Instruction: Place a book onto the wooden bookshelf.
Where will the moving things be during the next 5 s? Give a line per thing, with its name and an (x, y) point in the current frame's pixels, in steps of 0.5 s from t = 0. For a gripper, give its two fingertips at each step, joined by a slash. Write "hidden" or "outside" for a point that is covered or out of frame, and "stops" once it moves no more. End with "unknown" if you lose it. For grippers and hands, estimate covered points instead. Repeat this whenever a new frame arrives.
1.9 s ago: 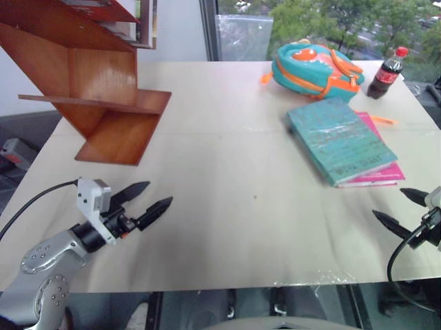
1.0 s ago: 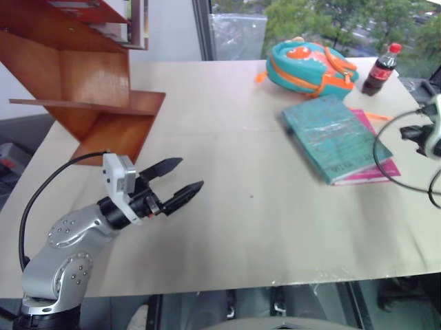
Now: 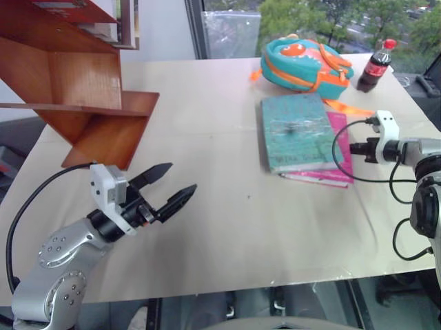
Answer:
teal hardcover book: (301, 133) (291, 132) (263, 130) (258, 129) (261, 129) (264, 130) (260, 130) (263, 129) (268, 149) (271, 151) (273, 151)
pink book: (318, 148) (311, 142) (285, 143) (279, 144) (282, 144) (285, 146) (281, 145) (283, 145) (285, 145) stops
left gripper: (172, 164)/(197, 184) (172, 166)/(196, 187) (168, 167)/(193, 188) (175, 162)/(199, 183) (174, 165)/(198, 184) (166, 168)/(192, 186) (164, 162)/(189, 179) (163, 156)/(189, 173) (167, 165)/(191, 183) (182, 158)/(202, 175) (209, 151)/(217, 166)
right gripper: (347, 149)/(347, 146) (339, 142)/(340, 138) (314, 147)/(315, 144) (329, 144)/(330, 142) (293, 141)/(295, 139) (267, 150)/(269, 148) (278, 151)/(280, 150) (263, 130)/(264, 128) (267, 159)/(267, 157) (276, 149)/(279, 145) (293, 171)/(307, 153)

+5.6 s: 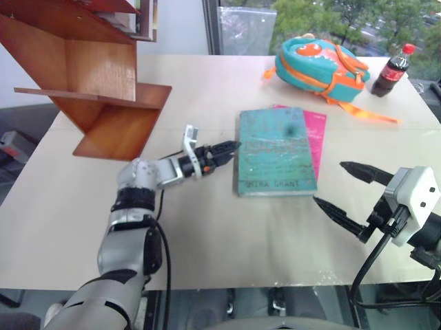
teal hardcover book: (276, 151) (268, 151) (259, 151) (259, 154) (253, 150) (239, 135) (241, 60) (121, 76) (93, 78) (78, 81) (78, 82)
left gripper: (241, 143)/(234, 155) (240, 146)/(234, 157) (235, 151)/(230, 159) (245, 155)/(240, 164) (247, 154)/(240, 164) (232, 149)/(228, 157) (193, 82)/(199, 94) (93, 69)/(93, 81) (72, 69)/(72, 84) outside (15, 84)/(61, 120)
right gripper: (313, 197)/(340, 163) (312, 200)/(340, 167) (314, 202)/(342, 170) (310, 200)/(339, 167) (306, 200)/(334, 166) (302, 195)/(331, 157) (296, 180)/(316, 142) (281, 172)/(297, 131) (273, 173)/(289, 131) (273, 166)/(288, 120) (280, 142)/(296, 97)

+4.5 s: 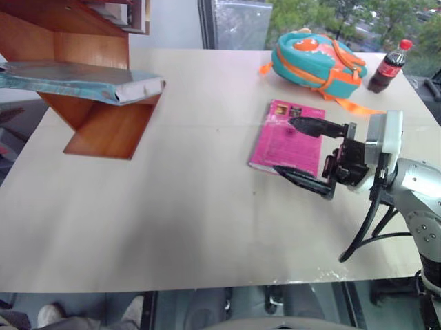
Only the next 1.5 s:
left gripper: outside (15, 84)/(61, 120) (170, 106)/(174, 107) (149, 96)/(154, 96)
right gripper: (273, 166)/(288, 120) (280, 142)/(296, 97) (286, 134)/(305, 86) (289, 133)/(309, 87)

